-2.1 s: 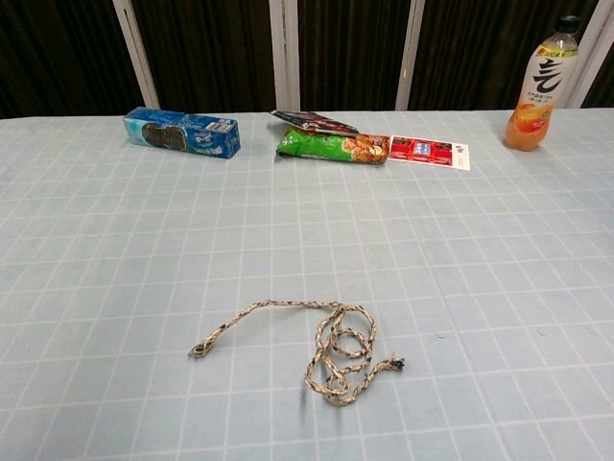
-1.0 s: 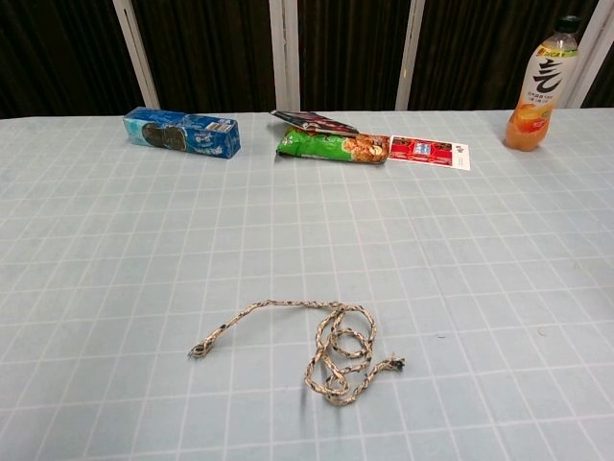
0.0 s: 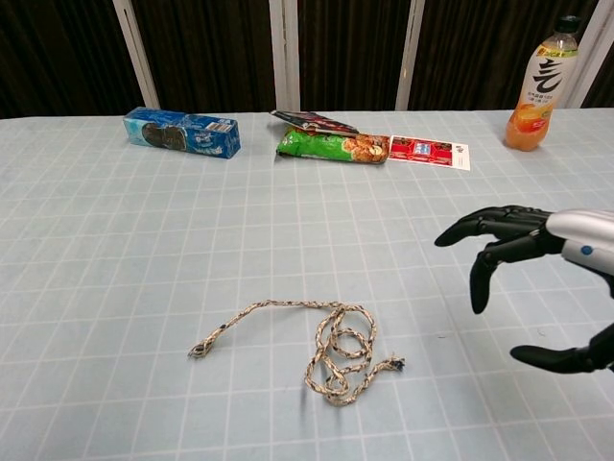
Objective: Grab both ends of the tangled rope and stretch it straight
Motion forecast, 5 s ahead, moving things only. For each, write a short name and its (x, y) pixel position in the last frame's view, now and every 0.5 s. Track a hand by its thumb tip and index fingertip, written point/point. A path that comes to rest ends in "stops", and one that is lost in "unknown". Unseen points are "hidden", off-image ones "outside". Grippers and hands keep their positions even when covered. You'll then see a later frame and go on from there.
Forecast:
beige speckled braided rope: (320, 347) (320, 347) (320, 347) (320, 347) (320, 347) (320, 347) (321, 348) (322, 348) (327, 344) (333, 342) (336, 339)
right robot hand: (512, 352)/(478, 311) (459, 357)/(436, 324) (423, 360)/(406, 332) (413, 373)/(397, 347) (403, 376)/(389, 351) (394, 384)/(382, 357) (390, 385)/(384, 366) (393, 377)/(395, 369) (410, 350)/(412, 343) (429, 325)/(432, 318) (443, 303)/(446, 297)

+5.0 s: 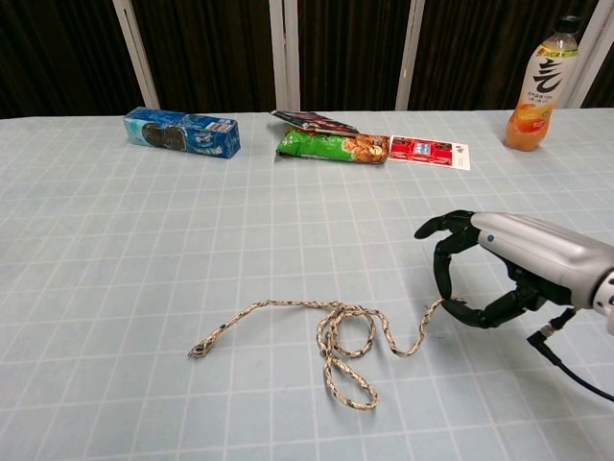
beige speckled braided rope: (336, 339) (339, 336) (341, 335) (342, 334) (342, 333) (343, 332) (344, 331) (344, 331) (344, 331) (343, 330) (341, 323)
left robot hand: outside (100, 293)/(137, 211) (160, 327)/(187, 243) (191, 341)/(210, 274) (204, 345)/(213, 308) (212, 351)/(218, 324) (218, 355)/(223, 328) (220, 355)/(224, 331) (216, 347)/(220, 334) (213, 341)/(216, 334) (191, 310)/(195, 305)
right robot hand: (443, 303)/(446, 297) (453, 292)/(457, 285) (462, 286)/(466, 280) (465, 280)/(469, 274) (469, 277)/(473, 271) (471, 275)/(474, 268) (471, 274)/(474, 268) (472, 274)/(475, 268) (473, 274)/(477, 269) (473, 276)/(477, 270) (490, 266)/(493, 260)

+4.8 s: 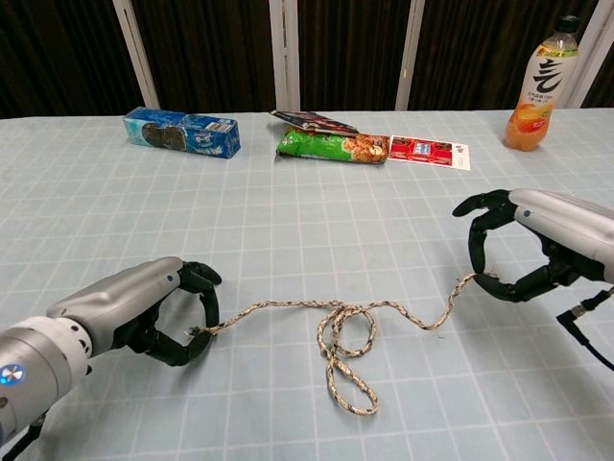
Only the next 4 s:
beige speckled braided rope: (342, 330) (340, 312) (326, 244) (315, 231) (311, 242) (310, 225) (309, 228) (311, 258) (317, 282)
left robot hand: (209, 334)/(212, 328) (164, 275)/(170, 269) (73, 200)/(77, 194) (0, 159)/(3, 152) outside outside outside outside outside
right robot hand: (475, 278)/(479, 272) (512, 249)/(515, 243) (578, 220)/(580, 214) (612, 204)/(612, 197) outside outside outside outside outside

